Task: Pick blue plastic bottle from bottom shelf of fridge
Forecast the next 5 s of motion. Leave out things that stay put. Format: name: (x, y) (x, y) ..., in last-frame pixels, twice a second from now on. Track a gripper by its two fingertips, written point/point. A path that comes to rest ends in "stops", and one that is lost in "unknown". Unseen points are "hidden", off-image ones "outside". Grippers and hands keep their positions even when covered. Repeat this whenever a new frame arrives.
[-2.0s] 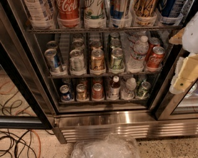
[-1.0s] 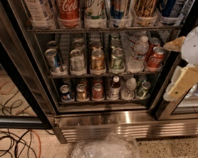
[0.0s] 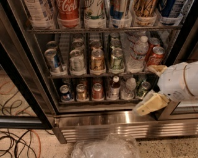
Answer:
robot gripper: (134, 111)/(148, 68) (126, 114)/(145, 72) (123, 117)/(144, 77) (119, 119)/(143, 82) (111, 124)/(140, 89) (110, 124)/(144, 99) (113, 124)/(149, 110) (112, 123)/(149, 109) (111, 123)/(149, 108) (110, 122)/(148, 107) (106, 122)/(144, 106)

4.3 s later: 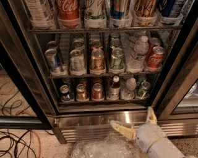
robot gripper: (111, 122)/(149, 107) (107, 122)/(145, 107) (103, 122)/(141, 106) (100, 122)/(138, 106) (97, 123)/(133, 106) (94, 122)/(129, 106) (93, 119)/(127, 105) (92, 117)/(126, 105) (92, 114)/(125, 105) (92, 111)/(125, 104) (92, 110)/(125, 104)

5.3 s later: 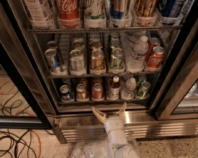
robot gripper: (93, 108)/(126, 103) (94, 106)/(127, 102) (96, 104)/(128, 100) (97, 101)/(129, 98) (99, 99)/(130, 96) (102, 96)/(126, 95) (104, 95)/(124, 94) (105, 94)/(123, 93) (104, 94)/(123, 92) (104, 90)/(121, 89) (104, 88)/(121, 88)

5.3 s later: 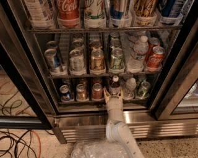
plastic bottle of dark drink with white cap: (114, 87) (114, 87) (114, 87) (114, 87) (115, 87) (114, 87) (114, 88) (115, 91) (117, 93) (116, 94) (114, 94)
robot gripper: (105, 88)/(122, 87) (107, 87)/(121, 87) (107, 87)/(121, 87) (107, 87)/(121, 87) (107, 87)/(121, 87) (107, 87)/(120, 87) (106, 87)/(120, 87) (108, 88)/(122, 88) (110, 90)/(124, 89) (108, 94)/(123, 89) (106, 97)/(120, 90)

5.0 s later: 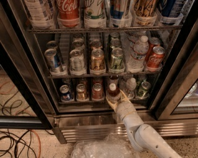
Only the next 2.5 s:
plastic bottle of dark drink with white cap: (114, 94) (112, 92) (112, 94) (111, 98) (110, 103) (107, 110)
robot gripper: (106, 97)/(120, 90) (105, 95)/(119, 88) (104, 98)/(119, 90) (103, 104)/(118, 94) (101, 112)/(117, 99) (98, 119)/(115, 104)

